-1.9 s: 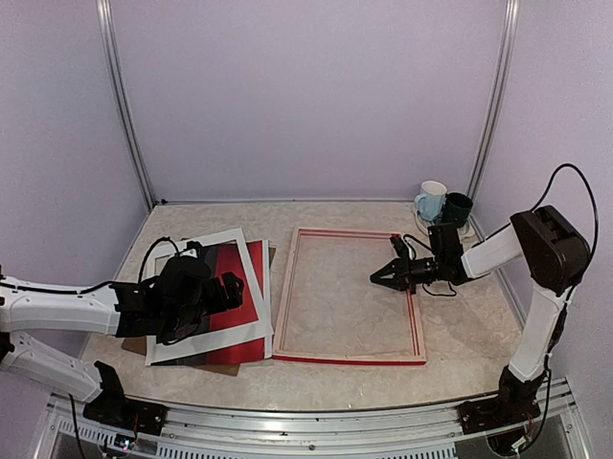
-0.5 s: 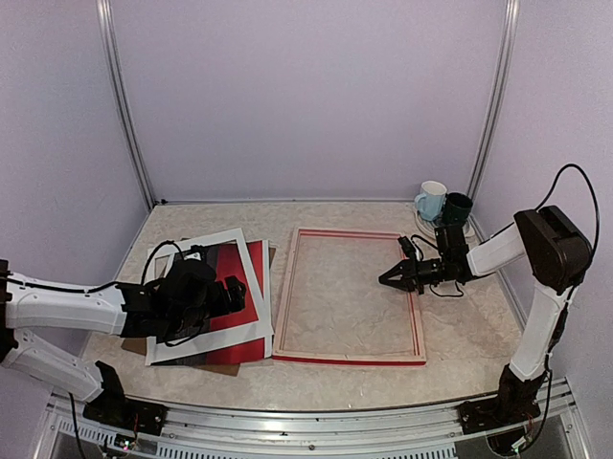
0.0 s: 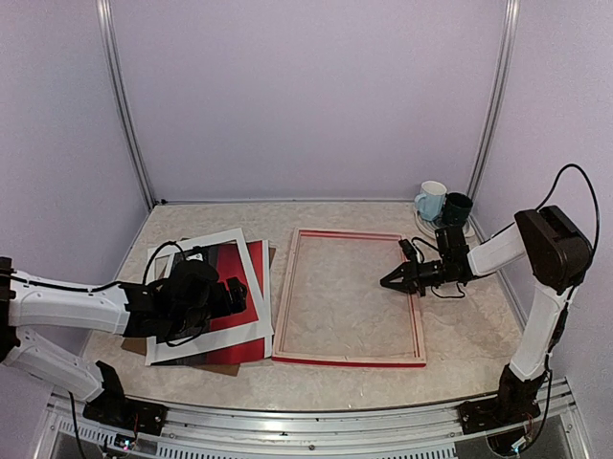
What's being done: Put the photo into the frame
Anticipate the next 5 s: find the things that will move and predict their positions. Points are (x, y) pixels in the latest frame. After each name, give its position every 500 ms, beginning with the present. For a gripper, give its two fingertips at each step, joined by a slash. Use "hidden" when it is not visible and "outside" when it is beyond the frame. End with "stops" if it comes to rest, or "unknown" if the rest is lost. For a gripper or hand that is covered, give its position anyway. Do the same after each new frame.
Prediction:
robot's right gripper: (383, 283)/(383, 283) (383, 283)/(383, 283) (385, 283)/(385, 283) (385, 283)/(385, 283) (385, 283)/(385, 284) (385, 284)/(385, 284) (386, 284)/(386, 284) (386, 284)/(386, 284) (387, 284)/(387, 284) (386, 281)/(389, 287) (387, 279)/(395, 289)

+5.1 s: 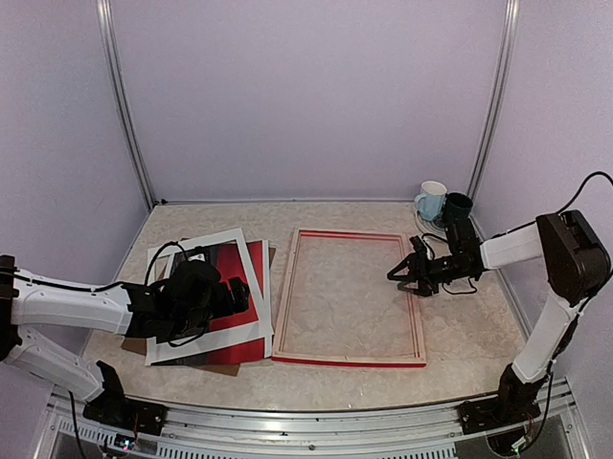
robot's left gripper: (212, 298)/(248, 288) (212, 299)/(247, 289) (213, 299)/(248, 290) (233, 298)/(269, 293) (260, 295)/(293, 293) (264, 299)/(296, 297) (265, 299)/(297, 298) (267, 295)/(302, 294) (262, 295)/(298, 293) (226, 286)/(264, 282) (193, 296)/(228, 288)
robot's right gripper: (389, 276)/(399, 287) (401, 270)/(421, 280) (414, 272)/(431, 276) (419, 263)/(427, 265) (410, 261)/(419, 262) (404, 261)/(414, 261) (404, 265)/(413, 265) (404, 273)/(419, 271) (409, 278)/(420, 276) (403, 264)/(424, 261) (352, 262)/(376, 259)

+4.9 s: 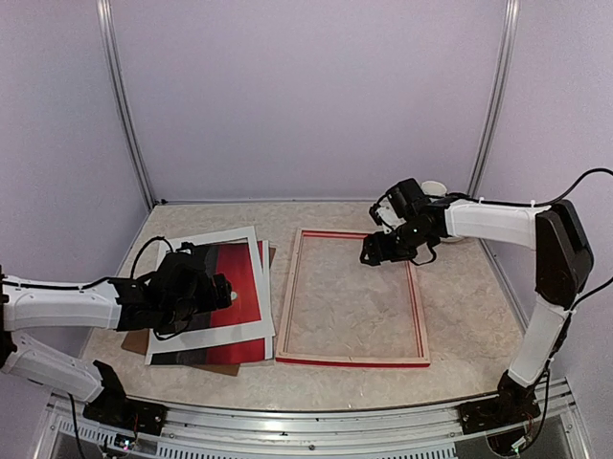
robot's left gripper: (194, 294)/(230, 286) (205, 311)/(239, 304) (213, 317)/(244, 311) (221, 321)/(250, 315) (233, 325)/(263, 322) (235, 326)/(264, 323) (228, 327)/(256, 324) (229, 332)/(257, 329) stops
robot's right gripper: (361, 260)/(385, 257) (282, 268)/(304, 265) (253, 292)/(277, 292) (252, 301)/(278, 303) (260, 300)/(285, 304) (260, 299)/(285, 304) (255, 301)/(281, 308) (252, 301)/(278, 310) (251, 301)/(275, 311) (260, 303)/(277, 318) (262, 308)/(270, 316)

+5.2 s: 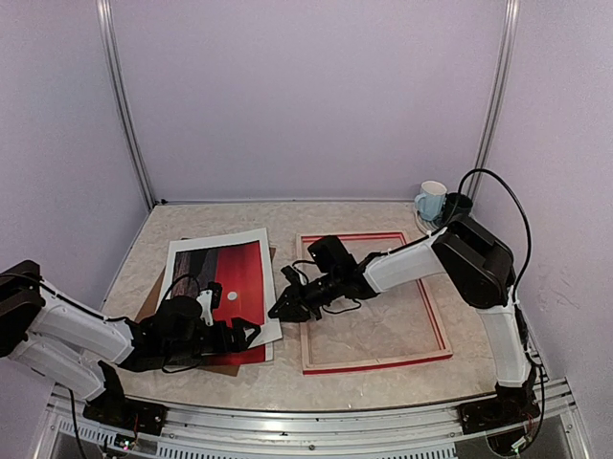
white mat board: (217, 291) (215, 291) (213, 291) (215, 292) (216, 292) (216, 291) (217, 291) (217, 292) (259, 289) (303, 287) (345, 287)
robot's left gripper: (231, 331)/(259, 329) (219, 323)/(248, 320) (217, 333)/(246, 330) (221, 333)/(249, 330) (224, 333)/(252, 330) (225, 333)/(253, 330) (228, 333)/(255, 330) (225, 333)/(252, 330) (212, 311)/(237, 307) (216, 322)/(244, 319) (223, 323)/(251, 320)
robot's right gripper: (270, 316)/(273, 318) (270, 311)/(272, 313) (266, 311)/(269, 314) (264, 316)/(270, 321) (267, 316)/(280, 321) (269, 318)/(280, 324) (269, 315)/(273, 319) (273, 321)/(273, 321) (308, 314)/(308, 314) (375, 304)/(375, 304) (410, 318)/(410, 318)

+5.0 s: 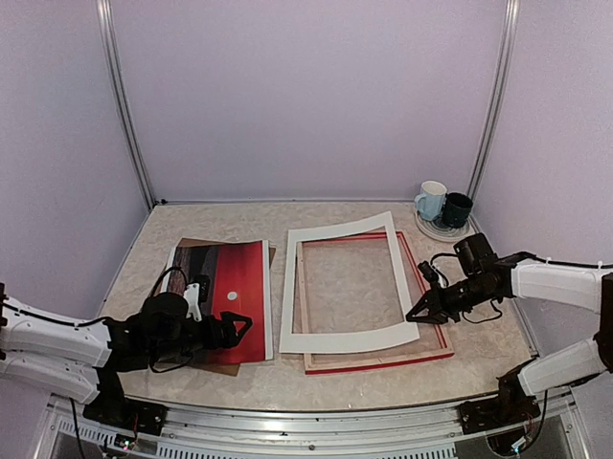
white mat board: (345, 287) (352, 289) (361, 284) (375, 269) (379, 271) (382, 271) (383, 273) (381, 274) stops
robot's left gripper: (222, 323)/(251, 321) (227, 321)/(256, 319) (237, 317)/(266, 316) (251, 319)/(281, 316) (280, 307)/(312, 304) (295, 296)/(320, 295) (299, 292)/(311, 292) (297, 279)/(301, 279) (290, 280)/(306, 278) (303, 288)/(317, 287) (301, 281)/(309, 280)
robot's right gripper: (408, 317)/(408, 317) (425, 325)/(425, 325) (427, 322)/(427, 322) (436, 302)/(436, 303) (443, 301)/(444, 301) (446, 298)/(447, 298) (444, 298)/(445, 298) (437, 302)/(438, 303) (435, 299)/(435, 299) (435, 299)/(436, 299) (436, 293)/(436, 294)

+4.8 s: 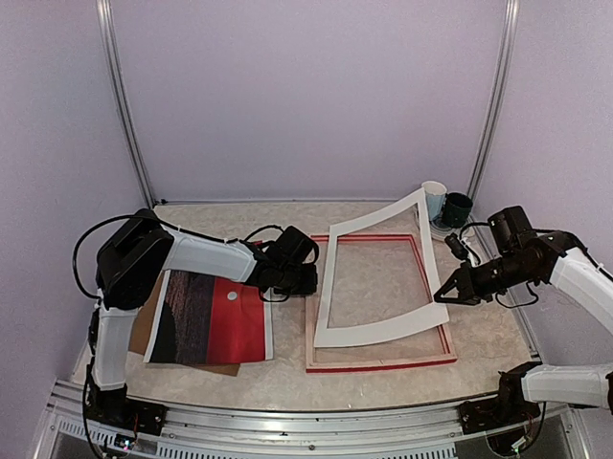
red-edged wooden picture frame: (371, 298) (357, 299) (353, 288) stops
clear plastic pane: (371, 298) (357, 299) (353, 288) stops
white mat board: (379, 273) (373, 272) (366, 274) (359, 275) (355, 278) (354, 280) (354, 283) stops
robot's left gripper: (305, 285)/(313, 285) (295, 273)/(302, 272) (286, 269)/(299, 267) (275, 267)/(298, 263) (263, 270)/(290, 264) (247, 281)/(278, 275) (231, 284)/(267, 277) (222, 292)/(259, 288) (223, 304)/(259, 301) (221, 308)/(258, 305) (217, 302)/(254, 300)
robot's right gripper: (435, 298)/(436, 298) (431, 295)/(431, 295) (422, 300)/(423, 301) (414, 300)/(415, 301) (408, 304)/(410, 305) (405, 306)/(413, 312) (411, 295)/(436, 301) (407, 274)/(435, 280) (387, 277)/(416, 284) (376, 283)/(404, 288) (381, 251)/(413, 250)

